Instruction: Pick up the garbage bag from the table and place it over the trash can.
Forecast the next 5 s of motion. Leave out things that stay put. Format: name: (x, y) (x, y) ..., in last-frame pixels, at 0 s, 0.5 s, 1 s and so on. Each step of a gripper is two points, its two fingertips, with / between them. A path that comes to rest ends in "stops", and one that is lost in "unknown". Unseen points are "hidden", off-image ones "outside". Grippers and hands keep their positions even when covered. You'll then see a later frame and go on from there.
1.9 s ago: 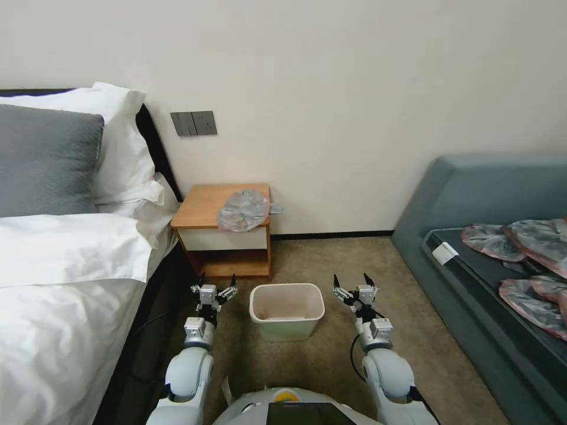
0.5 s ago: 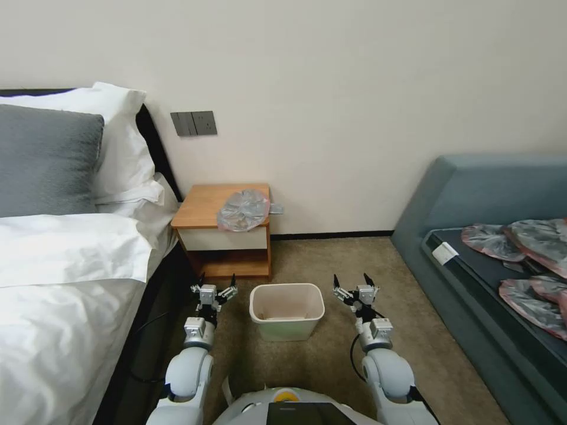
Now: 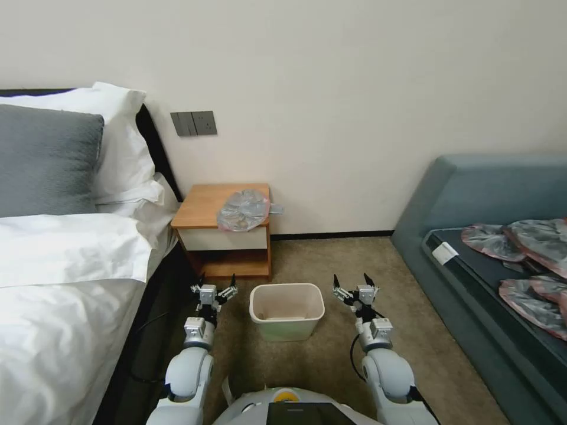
robot's left gripper: (206, 273)/(234, 274) (205, 273)/(234, 274) (193, 267)/(226, 267) (177, 267)/(216, 264) (179, 270)/(217, 268) (183, 268)/(221, 268) (179, 273)/(216, 270) (177, 277)/(215, 274) (177, 280)/(214, 276) stops
robot's right gripper: (364, 274)/(335, 275) (364, 274)/(335, 275) (377, 265)/(344, 264) (393, 261)/(355, 258) (383, 255)/(350, 250) (368, 247)/(345, 237) (357, 246)/(336, 236) (348, 237)/(331, 227) (328, 224)/(316, 210) (303, 213)/(296, 196) (291, 211)/(285, 193)

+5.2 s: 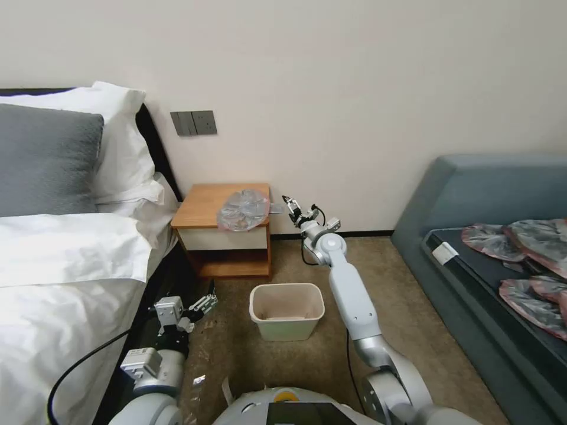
gray garbage bag with red trim: (245, 211) (245, 211) (245, 211) (245, 212) (240, 220) (244, 242) (248, 264) (252, 287) (252, 302) (252, 310) (252, 313)
robot's left gripper: (176, 284)/(213, 279) (176, 284)/(213, 279) (176, 284)/(213, 278) (176, 283)/(213, 278) (175, 283)/(213, 278) (175, 283)/(213, 278) (176, 282)/(213, 277) (180, 276)/(217, 272) (182, 275)/(219, 272) (185, 273)/(222, 270) (188, 270)/(224, 268)
robot's right gripper: (289, 213)/(283, 195) (283, 215)/(278, 197) (279, 211)/(277, 203) (277, 207)/(277, 207) (274, 211)/(274, 211) (274, 224)/(274, 224) (273, 237)/(273, 237) (271, 259)/(270, 259) (276, 272)/(276, 272) (281, 279)/(280, 278) (292, 288)/(286, 277)

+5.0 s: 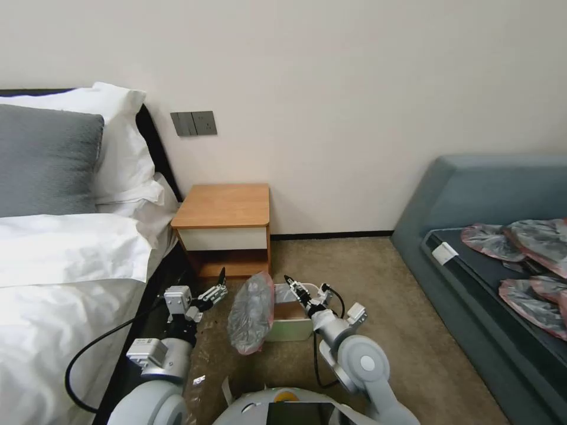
gray garbage bag with red trim: (252, 313) (259, 311) (260, 309) (260, 309) (260, 309) (260, 309) (262, 309) (266, 307) (269, 306) (274, 304) (276, 302)
robot's left gripper: (188, 270)/(224, 268) (192, 268)/(227, 266) (199, 268)/(234, 268) (217, 269)/(249, 272) (214, 275)/(245, 276) (223, 282)/(243, 282) (232, 290)/(251, 291) (239, 293)/(257, 294) (242, 294)/(259, 295) (248, 295)/(264, 296) (249, 294)/(265, 295)
robot's right gripper: (292, 288)/(286, 277) (307, 290)/(296, 271) (312, 288)/(300, 268) (324, 282)/(313, 262) (330, 280)/(318, 260) (339, 282)/(326, 262) (346, 283)/(333, 263) (349, 285)/(336, 264) (350, 288)/(337, 267) stops

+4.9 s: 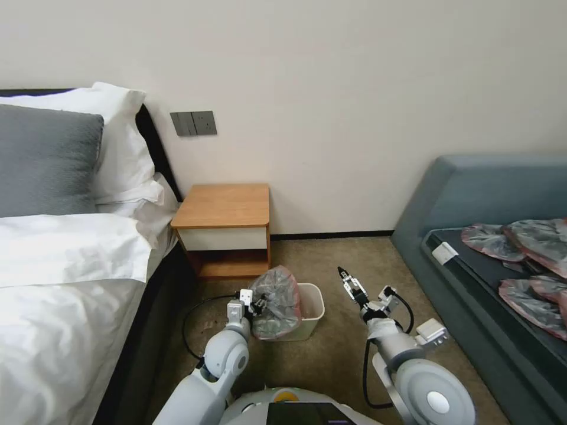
gray garbage bag with red trim: (276, 303) (276, 301) (275, 300) (275, 291) (265, 278) (260, 271) (260, 274) (261, 277) (262, 280) (261, 284) (263, 288)
pale green trash can: (287, 312) (287, 311) (289, 313) (291, 297) (283, 281) (278, 273) (279, 275) (280, 277) stops
robot's left gripper: (249, 294)/(264, 294) (250, 295)/(266, 295) (256, 295)/(263, 295) (258, 282)/(260, 281) (248, 262)/(249, 262) (240, 254)/(242, 254) (240, 256)/(242, 256) (241, 258)/(243, 258) (243, 260)/(244, 260) (243, 263)/(244, 263) (242, 266)/(243, 266)
robot's right gripper: (353, 289)/(340, 268) (354, 289)/(341, 267) (354, 287)/(342, 265) (348, 284)/(334, 264) (312, 274)/(297, 258) (293, 275)/(273, 263) (294, 269)/(273, 259) (295, 267)/(273, 259) (289, 263)/(274, 259) (283, 262)/(279, 261) (284, 254)/(284, 254)

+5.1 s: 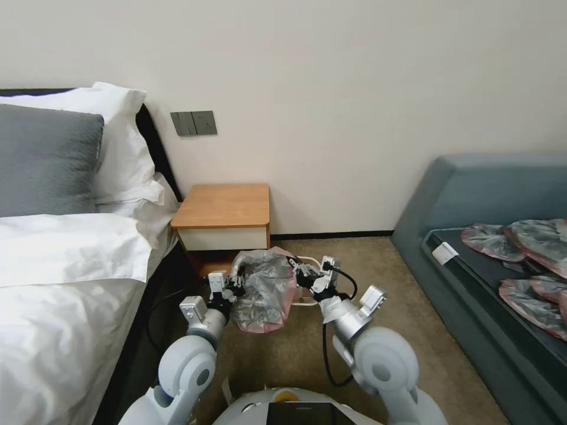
gray garbage bag with red trim: (263, 289) (276, 282) (276, 276) (276, 270) (273, 267) (270, 264) (269, 262) (271, 261) stops
pale green trash can: (278, 282) (283, 282) (281, 276) (279, 269) (276, 266) (272, 263) (272, 261) stops
robot's left gripper: (242, 266)/(243, 266) (246, 265)/(247, 265) (249, 261)/(250, 261) (244, 257)/(246, 256) (240, 256)/(241, 256) (236, 253)/(237, 253) (237, 249)/(239, 249) (237, 245)/(238, 245) (239, 244)/(240, 244) (240, 244)/(241, 244) (241, 249)/(243, 248)
robot's right gripper: (286, 253)/(286, 253) (311, 235)/(311, 235) (317, 232)/(317, 231) (329, 234)/(318, 228) (334, 237)/(314, 227) (324, 258)/(304, 249) (309, 269)/(289, 258) (310, 268)/(291, 254) (300, 266)/(282, 253) (296, 264)/(281, 254) (289, 261)/(284, 258)

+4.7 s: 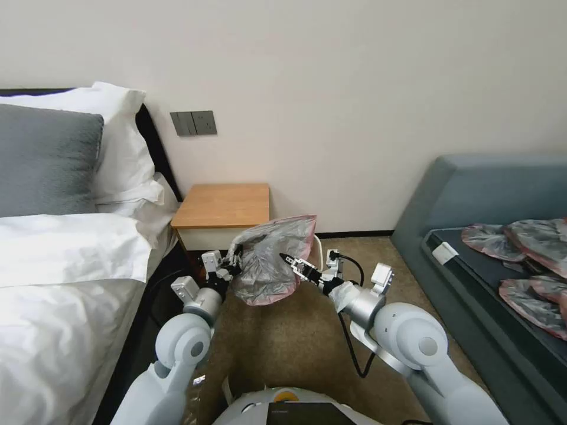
pale green trash can: (276, 259) (272, 258) (269, 257) (266, 257) (263, 257) (262, 257) (263, 257) (267, 256) (269, 256) (272, 257) (275, 257)
robot's left gripper: (240, 246)/(241, 246) (242, 250)/(244, 249) (240, 253)/(241, 253) (231, 252)/(232, 252) (230, 251)/(231, 251) (228, 252)/(229, 252) (229, 253)/(230, 252) (233, 252)/(234, 251) (237, 253)/(238, 253) (242, 257)/(243, 257) (243, 257)/(244, 257)
robot's right gripper: (293, 262)/(282, 255) (287, 260)/(287, 260) (297, 257)/(297, 257) (305, 254)/(305, 254) (308, 257)/(307, 256) (320, 260)/(307, 253) (329, 234)/(304, 233) (323, 231)/(297, 235) (315, 231)/(301, 233) (310, 227)/(310, 227) (319, 225)/(318, 225)

